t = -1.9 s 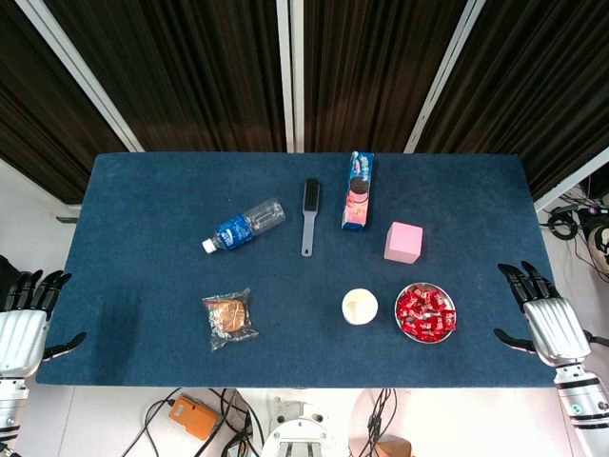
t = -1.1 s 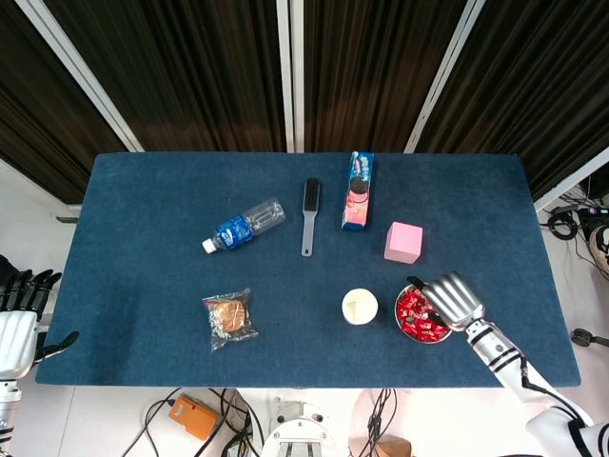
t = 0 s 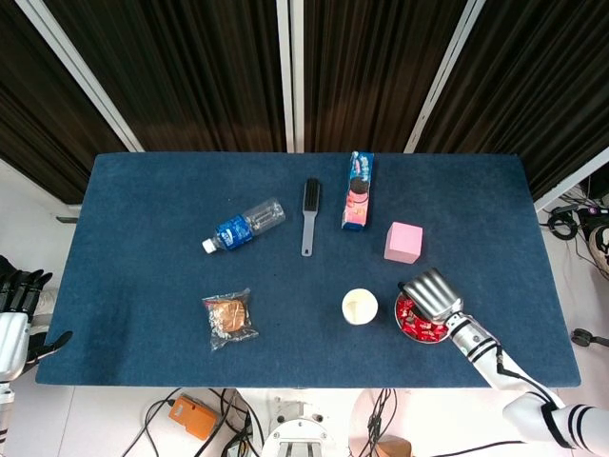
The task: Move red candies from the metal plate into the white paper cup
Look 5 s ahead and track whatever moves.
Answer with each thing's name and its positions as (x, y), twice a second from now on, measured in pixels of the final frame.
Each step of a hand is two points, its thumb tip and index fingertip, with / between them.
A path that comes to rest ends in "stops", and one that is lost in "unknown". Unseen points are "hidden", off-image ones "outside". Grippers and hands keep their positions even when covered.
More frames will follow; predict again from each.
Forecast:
red wrapped candy: (408, 305) (386, 300) (357, 305) (355, 314) stops
red wrapped candy: (412, 298) hidden hidden hidden (412, 298) (411, 299) (408, 300) (407, 297) (383, 300) (363, 303) (359, 304)
right robot hand: (412, 308)/(401, 289) (391, 306)/(378, 285) (364, 308)/(350, 291) (397, 301)/(381, 273) (422, 308)/(410, 282) (416, 308)/(405, 285) (411, 308)/(401, 286) (411, 303)/(402, 284) (388, 305)/(378, 287) (372, 309)/(358, 288) (390, 303)/(374, 276)

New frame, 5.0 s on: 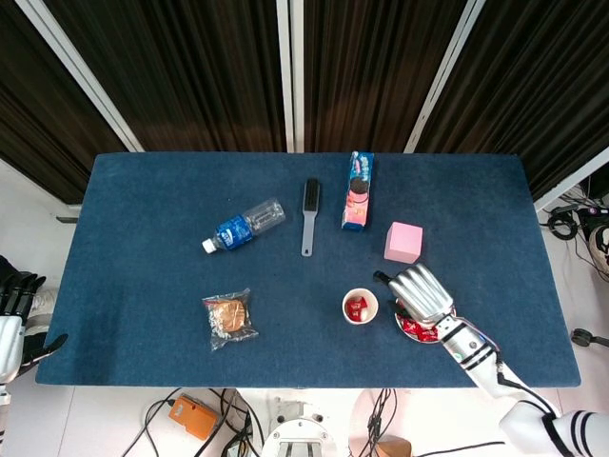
red wrapped candy: hidden (403, 310) (403, 310) (402, 311) (405, 313) (398, 297) (360, 305) (354, 308) stops
right robot hand: (390, 303)/(374, 276) (420, 311)/(405, 288) (406, 314)/(392, 293) (407, 313)/(394, 295) (410, 314)/(398, 296) (403, 301)/(393, 281) (365, 308)/(351, 289) (375, 309)/(360, 287) (414, 330)/(397, 300) (415, 336)/(396, 308) (413, 332)/(398, 308)

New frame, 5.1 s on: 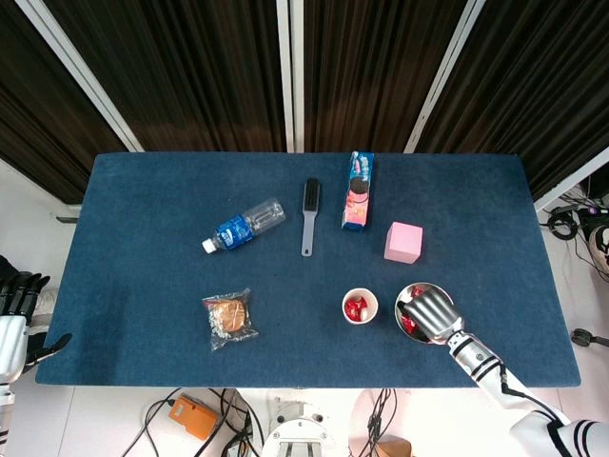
red wrapped candy: (408, 324) (390, 302) (363, 302) (364, 307) stops
red wrapped candy: hidden hidden hidden (418, 318) (416, 316) (414, 313) (415, 312) (414, 309) (387, 302) (362, 304) (361, 311)
right robot hand: (412, 331)/(399, 308) (395, 309)/(384, 286) (364, 308)/(348, 286) (407, 305)/(393, 277) (417, 322)/(404, 294) (420, 327)/(408, 299) (418, 320)/(408, 298) (415, 314)/(407, 296) (392, 309)/(381, 288) (363, 308)/(352, 290) (385, 302)/(375, 278)

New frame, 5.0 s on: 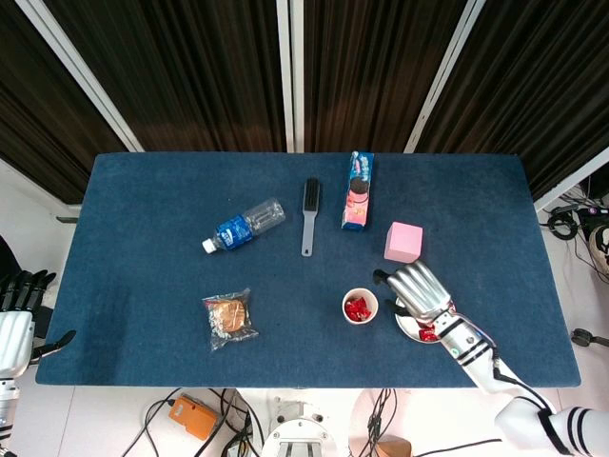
red wrapped candy: hidden (420, 293) (420, 293) (416, 295) (412, 288) (364, 299) (357, 306) stops
right robot hand: (385, 302)/(375, 278) (433, 299)/(428, 274) (424, 302)/(420, 279) (417, 305)/(413, 284) (409, 295)/(405, 278) (362, 307)/(353, 288) (359, 312)/(344, 289) (414, 314)/(402, 288) (431, 331)/(420, 305) (428, 330)/(420, 306) (423, 327)/(421, 308)

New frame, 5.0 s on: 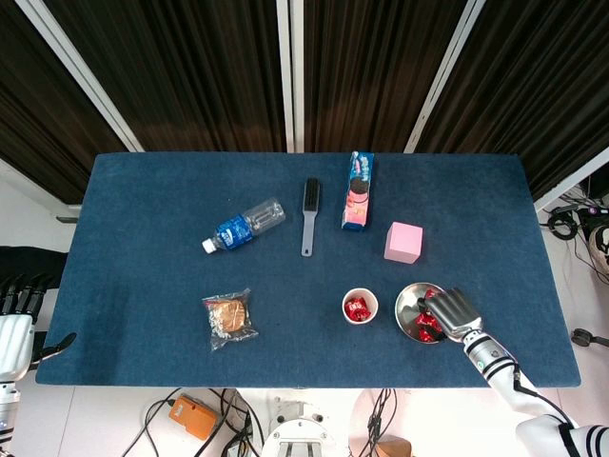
red wrapped candy: (426, 320) (391, 298) (361, 299) (362, 304) stops
red wrapped candy: (440, 322) hidden hidden hidden (440, 322) (440, 322) (439, 321) (438, 320) (439, 317) (384, 292) (360, 302)
right robot hand: (423, 327)/(421, 308) (392, 306)/(387, 288) (360, 307)/(353, 289) (369, 311)/(360, 289) (417, 308)/(407, 284) (446, 329)/(437, 301) (440, 330)/(430, 305) (435, 328)/(429, 308) (433, 319)/(430, 306) (380, 300)/(376, 287) (358, 306)/(353, 294)

